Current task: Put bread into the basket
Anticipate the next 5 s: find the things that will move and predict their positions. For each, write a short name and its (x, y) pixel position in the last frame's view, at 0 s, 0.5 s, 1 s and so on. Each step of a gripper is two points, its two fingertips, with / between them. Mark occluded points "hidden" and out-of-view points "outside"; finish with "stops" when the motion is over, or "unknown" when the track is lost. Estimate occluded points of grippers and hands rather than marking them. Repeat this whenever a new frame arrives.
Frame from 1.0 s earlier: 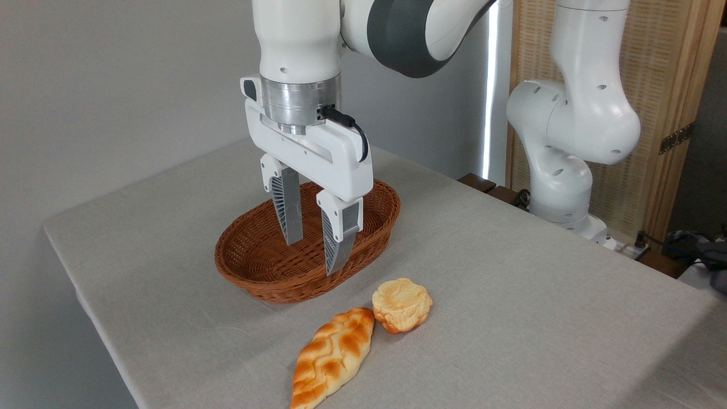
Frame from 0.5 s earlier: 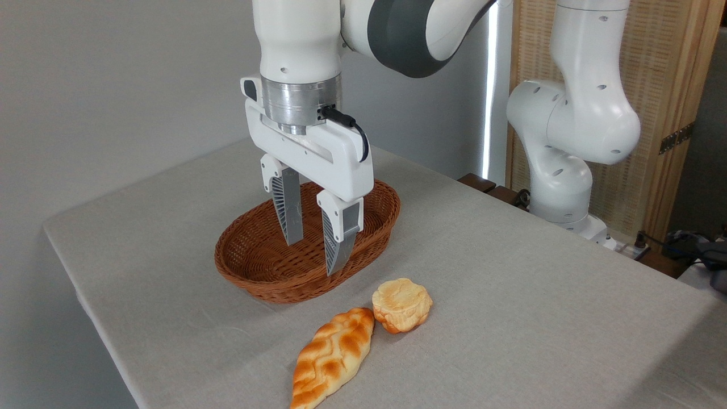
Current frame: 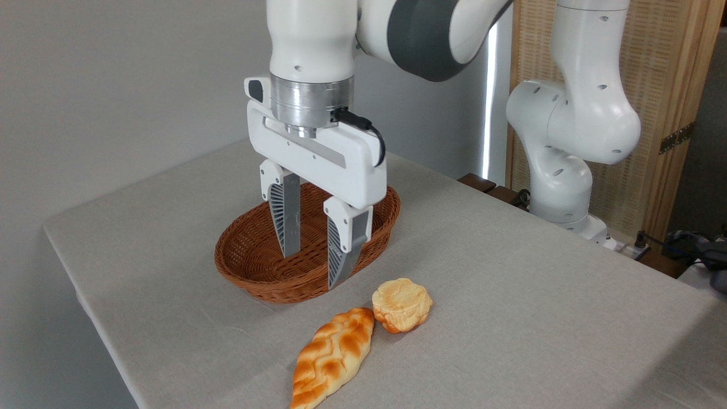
long braided bread: (332, 359) (332, 359) (332, 359) (332, 359) (332, 359) (331, 360) (312, 362) (275, 334) (243, 270) (270, 240) (288, 241)
robot gripper: (290, 257)/(334, 289) (301, 300)/(350, 333) (307, 334)/(353, 367) (307, 339)/(351, 372) (307, 344)/(349, 377) (310, 349)/(343, 375) (295, 348)/(323, 369) (258, 316)/(287, 337) (229, 258)/(253, 275) (254, 229)/(276, 245) (267, 222)/(294, 242)

